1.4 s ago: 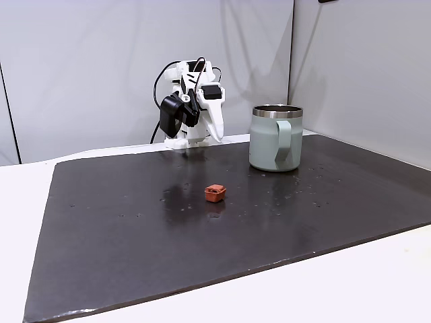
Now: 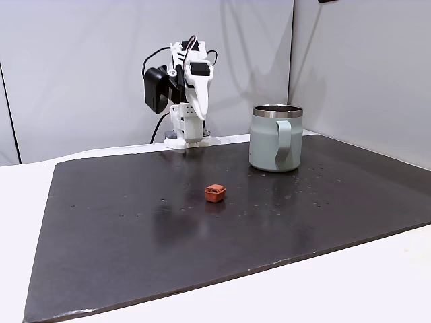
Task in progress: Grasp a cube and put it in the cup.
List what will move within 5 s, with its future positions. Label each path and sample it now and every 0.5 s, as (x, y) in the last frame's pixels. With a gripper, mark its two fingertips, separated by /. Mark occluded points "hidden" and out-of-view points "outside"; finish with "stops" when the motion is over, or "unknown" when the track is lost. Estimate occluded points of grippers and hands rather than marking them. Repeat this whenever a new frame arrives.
white robot gripper: (202, 119)/(204, 118) (192, 109)/(194, 108) (192, 108)/(194, 108) (202, 117)/(205, 118) (206, 125)/(209, 126) (210, 132)/(214, 134) (212, 141)/(221, 143) (213, 150)/(229, 152) (212, 162)/(232, 166) (210, 176)/(231, 183) (207, 187)/(227, 195)

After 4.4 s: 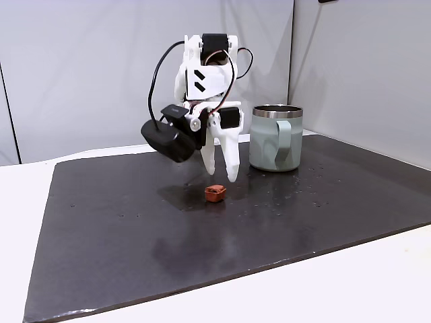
small red-orange cube: (215, 193) (215, 193) (212, 192) (208, 191) (206, 166) (204, 135) (201, 104) (226, 91) (252, 77) (267, 72) (267, 80)
white robot gripper: (211, 174)/(232, 180) (207, 185)/(228, 192) (205, 189)/(222, 197) (202, 188)/(216, 197) (201, 164)/(213, 172) (199, 134)/(212, 141) (197, 104)/(210, 110) (221, 92)/(235, 95) (245, 80)/(261, 80) (260, 76)/(276, 74) (260, 84)/(277, 82)

